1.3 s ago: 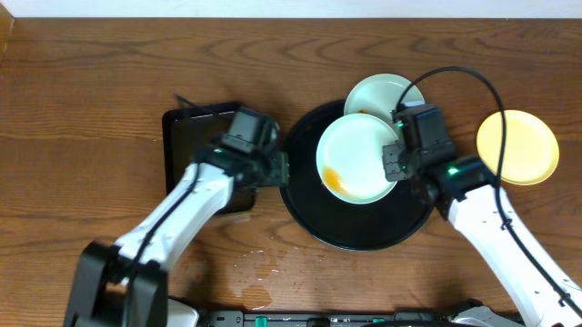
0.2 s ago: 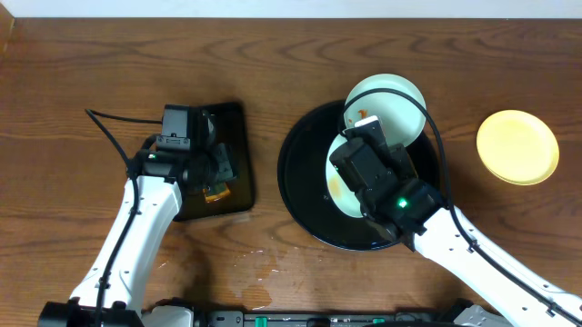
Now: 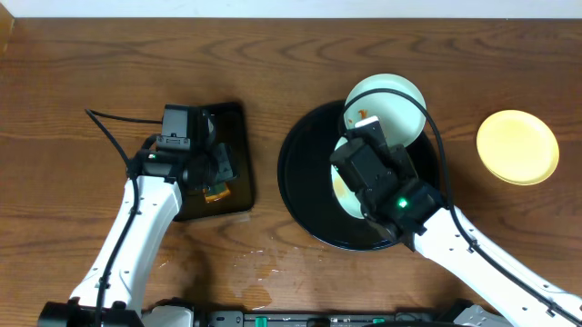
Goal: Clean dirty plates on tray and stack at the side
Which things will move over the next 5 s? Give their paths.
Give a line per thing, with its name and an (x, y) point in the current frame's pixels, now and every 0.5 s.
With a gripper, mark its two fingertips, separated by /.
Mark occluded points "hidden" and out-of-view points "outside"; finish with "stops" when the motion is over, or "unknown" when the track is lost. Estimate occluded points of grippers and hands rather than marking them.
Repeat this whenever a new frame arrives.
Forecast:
pale green plate with yellow smear: (367, 174) (361, 177) (354, 180) (350, 181) (353, 178) (357, 176) (358, 175) (358, 171) (356, 166) (352, 168) (345, 178)
robot's right gripper: (384, 151)/(384, 151) (388, 173)/(388, 173) (391, 181)/(405, 182) (384, 179)/(384, 179) (396, 161)/(396, 161) (385, 156)/(385, 156) (392, 171)/(411, 173) (383, 170)/(394, 171) (386, 174)/(386, 174) (396, 158)/(396, 158) (382, 163)/(382, 163)

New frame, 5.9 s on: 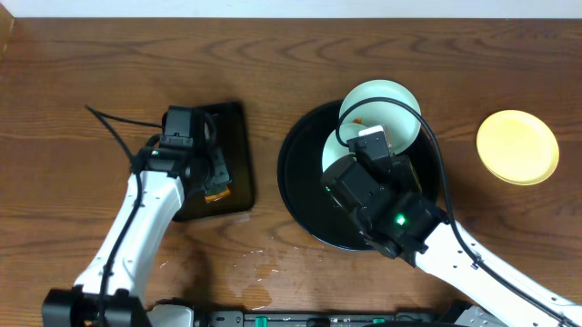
pale green plate with yellow smear: (356, 167) (352, 173) (343, 170) (339, 182) (344, 183) (348, 180) (358, 176) (369, 170) (369, 164) stops
orange and green sponge: (215, 188) (215, 188) (215, 188) (215, 188) (215, 188) (215, 188) (215, 188) (215, 188) (215, 187) (218, 176) (243, 145)
robot's left gripper: (202, 175)/(226, 170) (234, 173)/(256, 170) (283, 165)/(301, 169) (304, 166)/(305, 166) (307, 163)/(308, 163) (308, 160)/(309, 160) (280, 163)/(298, 167) (201, 176)/(223, 169) (209, 182)/(211, 181) (212, 171)/(214, 170) (221, 157)/(222, 157)
robot's right gripper: (391, 156)/(391, 156) (391, 159)/(391, 159) (386, 153)/(386, 153) (378, 157)/(382, 156) (377, 161)/(389, 160) (371, 165)/(372, 165) (391, 160)/(394, 160) (388, 159)/(391, 158) (389, 148)/(393, 147) stops

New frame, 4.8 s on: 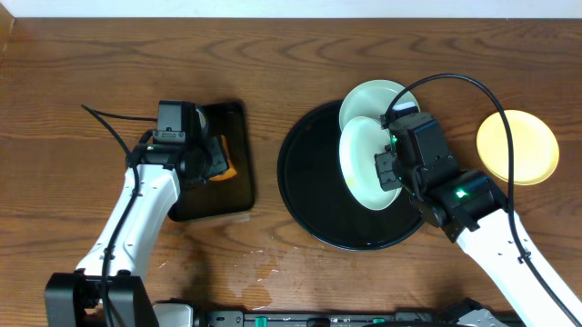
orange and green sponge: (221, 160) (276, 123) (332, 133) (364, 143) (356, 162) (361, 167) (369, 138) (371, 154) (372, 170) (374, 185) (378, 190)
robot's left gripper: (216, 161)/(217, 160) (274, 126)/(275, 126) (367, 148)/(368, 149) (368, 152)/(369, 152) (350, 170)/(352, 171) (377, 175)/(378, 176) (377, 144)/(378, 145) (365, 123)/(366, 124) (336, 161)/(337, 161) (381, 192)/(382, 193) (403, 190)/(404, 191)
robot's right gripper: (391, 149)/(394, 148) (391, 150)/(394, 149) (389, 151)/(392, 150) (383, 153)/(387, 152) (383, 153)/(386, 152) (388, 150)/(392, 149) (389, 147)/(393, 145) (384, 146)/(388, 144) (377, 148)/(381, 147) (383, 147)/(387, 145) (389, 143)/(393, 142)

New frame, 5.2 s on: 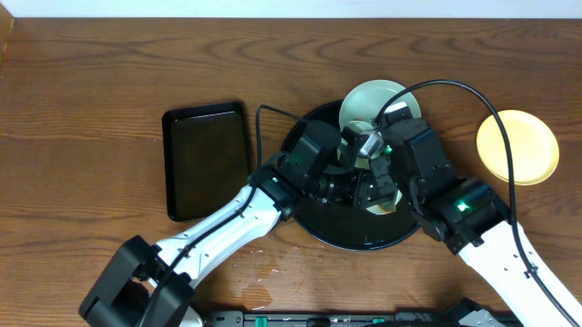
pale green plate with yellow smear: (371, 168) (362, 167) (355, 166) (365, 166) (388, 164) (436, 158) (484, 151) (520, 145) (514, 141) stops
orange and green sponge: (380, 193) (331, 162) (278, 141) (234, 162) (215, 181) stops
robot's left gripper: (391, 194)/(392, 195) (334, 176)/(335, 176) (280, 138)/(282, 138) (209, 160)/(210, 159) (189, 165)/(221, 161) (176, 153)/(213, 148) (176, 156)/(213, 151) stops
robot's right gripper: (384, 146)/(388, 145) (377, 147)/(381, 145) (375, 147)/(379, 146) (377, 152)/(381, 151) (415, 147)/(419, 148) (417, 150)/(421, 151) (521, 139)/(522, 142) (550, 168)/(551, 173) (550, 127)/(558, 146) (410, 132)/(428, 135) (413, 135)/(413, 135)

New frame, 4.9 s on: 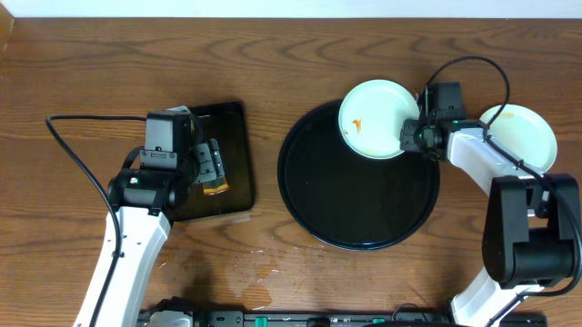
pale green plate with orange sauce spot: (379, 119) (374, 155) (364, 171) (354, 177) (355, 171) (357, 166) stops
orange and green sponge: (215, 181) (215, 181) (215, 181) (215, 181) (215, 181) (215, 181) (214, 181) (214, 180) (252, 172) (339, 153) (343, 171)
robot's left gripper: (175, 159)/(213, 154) (175, 160)/(213, 155) (180, 161)/(217, 156) (182, 162)/(218, 158) (181, 163)/(218, 158) (182, 163)/(219, 158) (203, 165)/(222, 163) (211, 170)/(213, 169) (221, 152)/(222, 152) (334, 147)/(335, 148) (341, 168)/(342, 168)
robot's right gripper: (411, 136)/(415, 137) (421, 158)/(421, 158) (397, 160)/(407, 162) (380, 158)/(391, 156) (394, 170)/(394, 170) (394, 163)/(394, 163) stops

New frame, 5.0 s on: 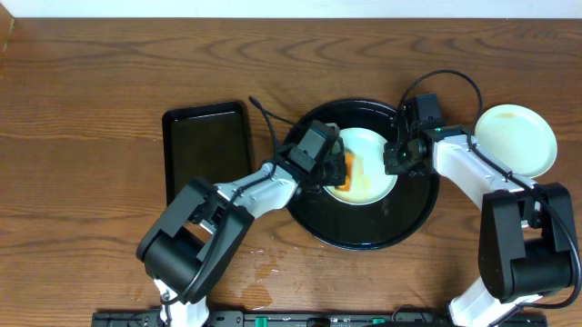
pale green plate with orange sauce spot: (356, 166) (353, 166) (351, 166) (351, 166) (351, 167) (354, 172) (355, 174) (355, 174) (351, 174) (347, 174) (341, 170)
orange and green sponge: (343, 171) hidden hidden hidden (207, 183) (213, 183) stops
robot's left gripper: (341, 168)/(342, 168) (318, 157)/(319, 157) (291, 136)/(293, 136) (209, 144)/(211, 144) (191, 174)/(211, 170) (182, 159)/(219, 150) (191, 161)/(230, 152) stops
robot's right gripper: (394, 163)/(394, 163) (393, 165)/(393, 165) (390, 166)/(390, 166) (390, 166)/(390, 166) (390, 166)/(390, 166) (399, 151)/(399, 151) (401, 160)/(411, 159) (390, 168)/(390, 168) (394, 146)/(394, 146) (385, 148)/(397, 146) (375, 159)/(375, 159)

